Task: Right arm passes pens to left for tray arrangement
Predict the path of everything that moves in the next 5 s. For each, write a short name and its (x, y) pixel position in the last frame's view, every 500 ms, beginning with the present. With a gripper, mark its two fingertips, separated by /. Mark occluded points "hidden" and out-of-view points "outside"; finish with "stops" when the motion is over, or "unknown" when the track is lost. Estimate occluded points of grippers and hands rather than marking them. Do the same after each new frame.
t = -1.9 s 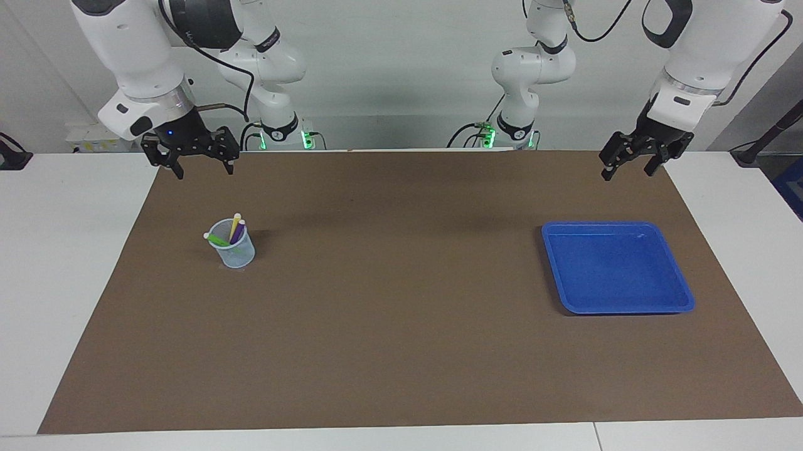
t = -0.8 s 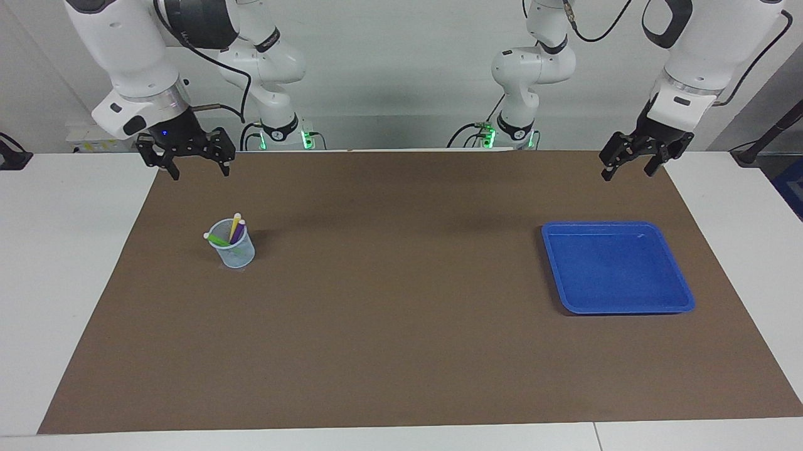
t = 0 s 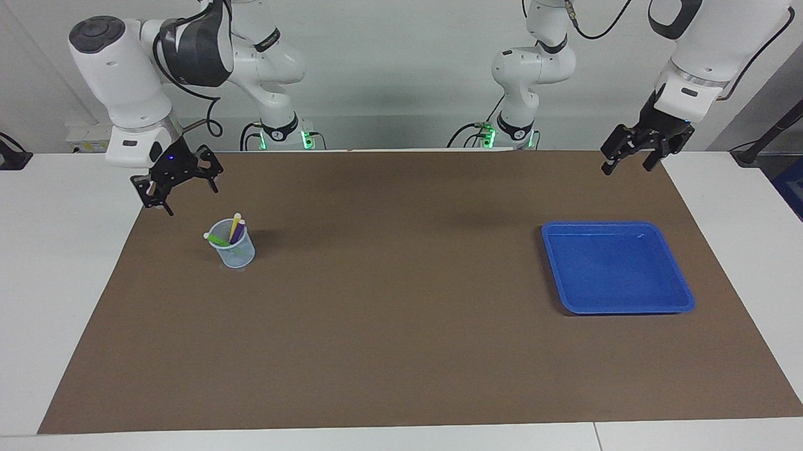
green pen: (226, 244) (226, 244) (226, 244) (226, 244) (226, 244) (226, 244) (226, 244) (226, 244) (226, 241) (218, 225) (214, 200)
robot's left gripper: (608, 171)/(646, 167) (599, 170)/(636, 167) (596, 170)/(632, 167) (558, 167)/(584, 163) (519, 173)/(527, 164) (491, 166)/(497, 155) (491, 166)/(490, 151) (475, 168)/(474, 153) (450, 172)/(450, 157) (455, 175)/(451, 157) (462, 177)/(456, 159)
robot's right gripper: (172, 213)/(213, 192) (169, 214)/(204, 189) (191, 228)/(212, 198) (206, 251)/(215, 225) (209, 252)/(216, 229) (210, 250)/(217, 230) (210, 249)/(216, 231) (209, 246)/(213, 236) (210, 241)/(213, 235) (200, 222)/(203, 216) (194, 189)/(198, 183)

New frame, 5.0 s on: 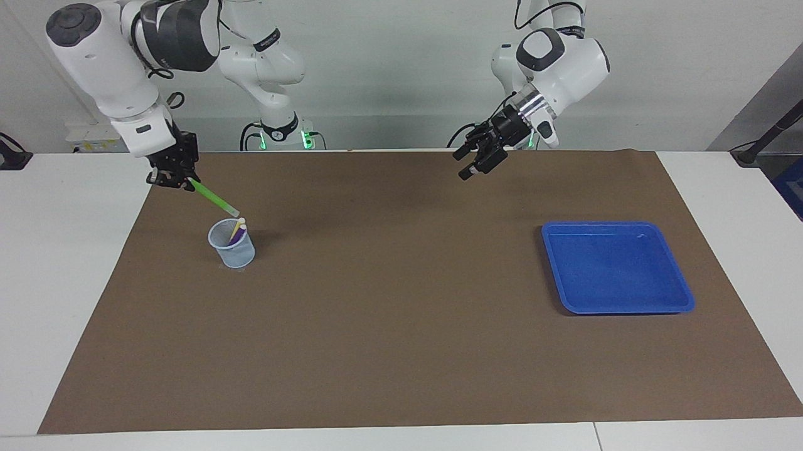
green pen: (213, 198) (299, 190) (344, 185) (407, 170) (414, 167) (413, 167) (413, 168) (413, 168) (414, 167) (417, 166) (432, 167)
robot's left gripper: (462, 177)/(456, 159) (467, 179)/(457, 161) (461, 183)/(450, 165) (444, 187)/(434, 169) (428, 186)/(421, 166) (415, 181)/(410, 160) (410, 179)/(407, 167) (409, 177)/(407, 164) (410, 172)/(410, 168) (411, 170)/(411, 166) (426, 173)/(426, 169)
robot's right gripper: (198, 188)/(203, 182) (280, 181)/(285, 175) (351, 170)/(356, 165) (390, 158)/(395, 153) (398, 155)/(403, 150) (398, 156)/(403, 151) (398, 156)/(403, 151) (398, 156)/(403, 152) (400, 156)/(405, 151) (401, 155)/(407, 150) (338, 171)/(367, 151)

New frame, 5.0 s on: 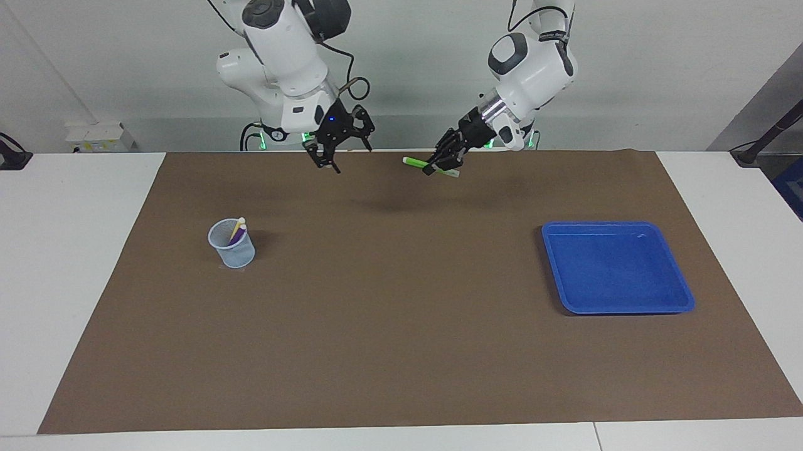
green pen: (430, 167) (458, 168) (509, 172) (559, 182) (585, 210) (586, 237) (582, 249) (577, 258) stops
yellow pen: (232, 237) (232, 237) (232, 237) (232, 237) (232, 237) (232, 237) (232, 237) (232, 237) (234, 235) (228, 229) (211, 201)
robot's left gripper: (425, 173)/(424, 168) (442, 173)/(443, 170) (503, 176)/(507, 174) (557, 184)/(564, 183) (577, 215)/(583, 214) (576, 237)/(582, 236) (571, 255)/(577, 254) (571, 260)/(576, 259) (562, 265)/(583, 260) (564, 260)/(593, 252) (569, 251)/(595, 240)
robot's right gripper: (343, 170)/(371, 151) (241, 186)/(279, 168) (215, 194)/(253, 182) (226, 211)/(253, 207) (227, 224)/(250, 221) (234, 224)/(253, 221) (232, 226)/(247, 223) (231, 226)/(247, 223) (233, 226)/(241, 225) (215, 219)/(223, 216) (199, 188)/(208, 184)

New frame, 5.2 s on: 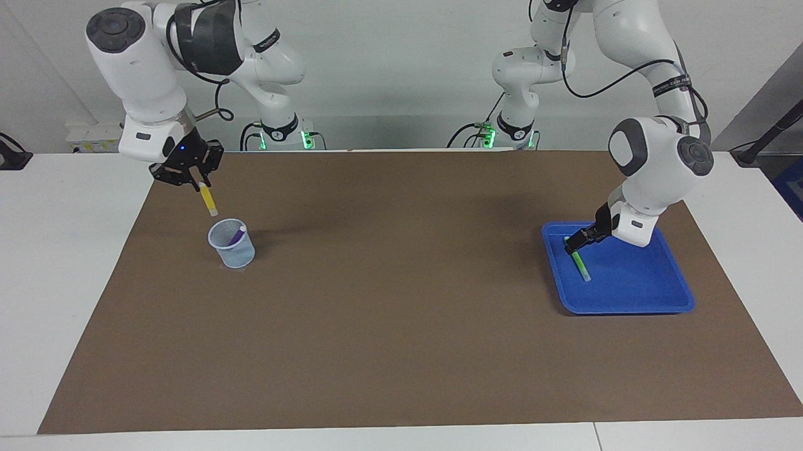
yellow pen: (205, 192) (306, 185) (367, 193) (387, 190) (406, 186) (417, 184) stops
robot's left gripper: (562, 245)/(585, 231) (534, 234)/(541, 209) (522, 222)/(516, 191) (483, 211)/(480, 181) (446, 211)/(443, 182) (430, 202)/(425, 173) (423, 202)/(418, 176) (420, 202)/(415, 177) (415, 198)/(412, 181) (414, 193)/(413, 188) (413, 191)/(412, 185)
robot's right gripper: (220, 183)/(228, 179) (300, 176)/(307, 173) (352, 183)/(359, 181) (395, 176)/(401, 174) (401, 172)/(407, 170) stops

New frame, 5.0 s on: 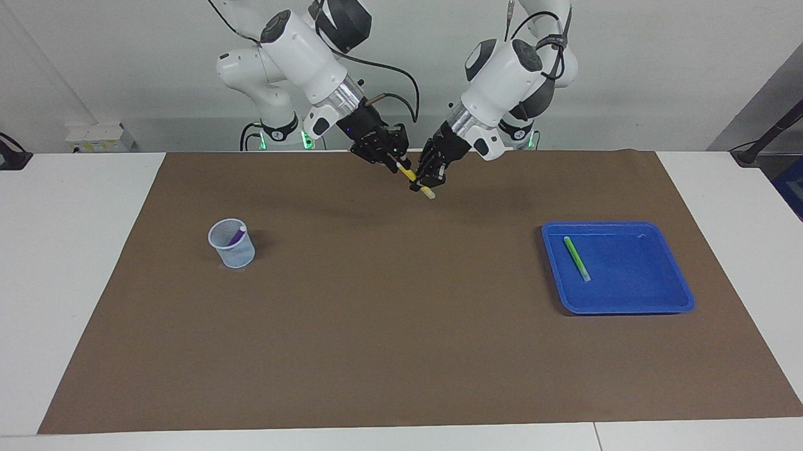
yellow pen: (417, 180) (429, 177) (502, 183) (575, 192) (612, 210) (617, 237) (613, 253) (611, 262) stops
robot's left gripper: (413, 190)/(412, 185) (431, 187)/(432, 182) (493, 190)/(497, 187) (577, 196)/(583, 195) (608, 220)/(615, 219) (613, 242)/(620, 241) (605, 260)/(611, 260) (609, 266)/(616, 266) (599, 268)/(620, 267) (596, 269)/(620, 266) (594, 265)/(624, 260)
robot's right gripper: (399, 171)/(409, 168) (368, 174)/(400, 167) (302, 176)/(338, 168) (249, 189)/(283, 171) (239, 214)/(258, 186) (238, 228)/(248, 209) (234, 239)/(241, 223) (239, 243)/(246, 227) stops

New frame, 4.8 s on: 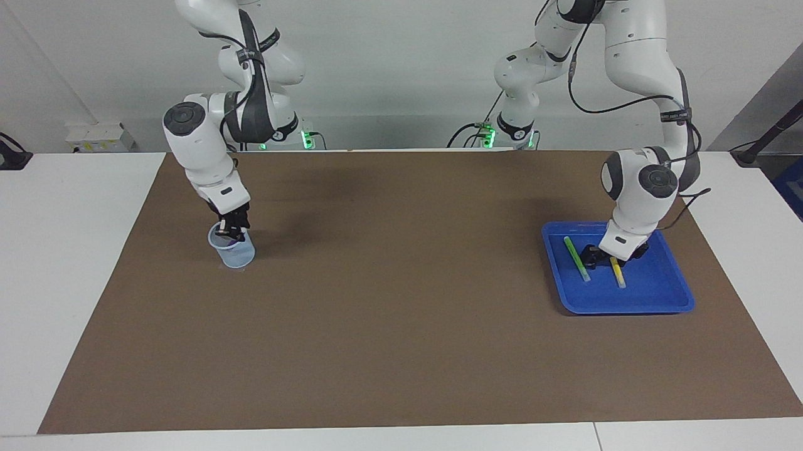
purple pen: (233, 241) (233, 239) (224, 233) (223, 222) (266, 198) (324, 189) (377, 199) (411, 205) (436, 194) stops
robot's left gripper: (593, 268)/(620, 264) (592, 262)/(624, 256) (590, 250)/(619, 243) (559, 242)/(581, 228) (533, 230)/(545, 211) (533, 213)/(537, 192) (520, 208)/(513, 179) (508, 208)/(491, 176) (475, 200)/(459, 170) (455, 200)/(438, 172) (446, 196)/(429, 171)
robot's right gripper: (242, 241)/(246, 229) (242, 239)/(244, 233) (235, 235)/(237, 230) (220, 222)/(224, 217) (265, 202)/(271, 198) (313, 193)/(319, 192) (360, 202)/(365, 201) (390, 203)/(394, 204) (415, 193)/(419, 193) stops

